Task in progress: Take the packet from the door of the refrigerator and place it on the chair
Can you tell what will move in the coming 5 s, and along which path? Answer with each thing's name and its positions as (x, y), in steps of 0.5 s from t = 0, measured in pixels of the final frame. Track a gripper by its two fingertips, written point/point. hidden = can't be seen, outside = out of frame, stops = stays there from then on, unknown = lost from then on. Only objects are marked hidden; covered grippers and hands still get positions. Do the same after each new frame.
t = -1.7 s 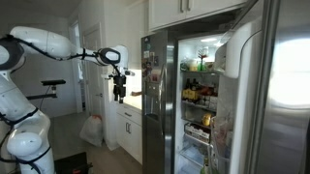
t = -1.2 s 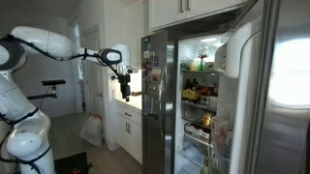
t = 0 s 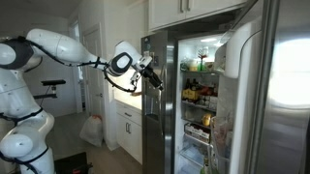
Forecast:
gripper: (162, 89)/(161, 84) (172, 84)/(172, 78) (182, 75)/(182, 70) (194, 70)/(193, 64) (209, 64)/(207, 59) (218, 49)/(217, 46) (223, 45)/(224, 44) (232, 56)/(230, 58) (240, 58)/(235, 61) (245, 59)/(240, 61) (246, 59)/(243, 61)

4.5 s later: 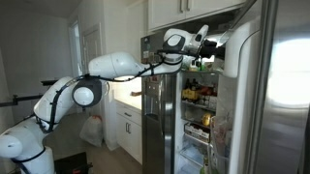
crinkled clear and orange packet: hidden hidden hidden (223, 50) (207, 52) (191, 58) (183, 69) (184, 85) (185, 98) (186, 105) hidden
gripper: (244, 59)/(240, 62) (246, 59)/(243, 61) (242, 52)/(239, 54) (230, 47)/(227, 49) (210, 49)/(208, 51) (192, 55)/(192, 57) (185, 67)/(187, 69) (185, 84)/(188, 86) (188, 97)/(191, 97) (188, 111)/(191, 110) (190, 147)/(193, 142)

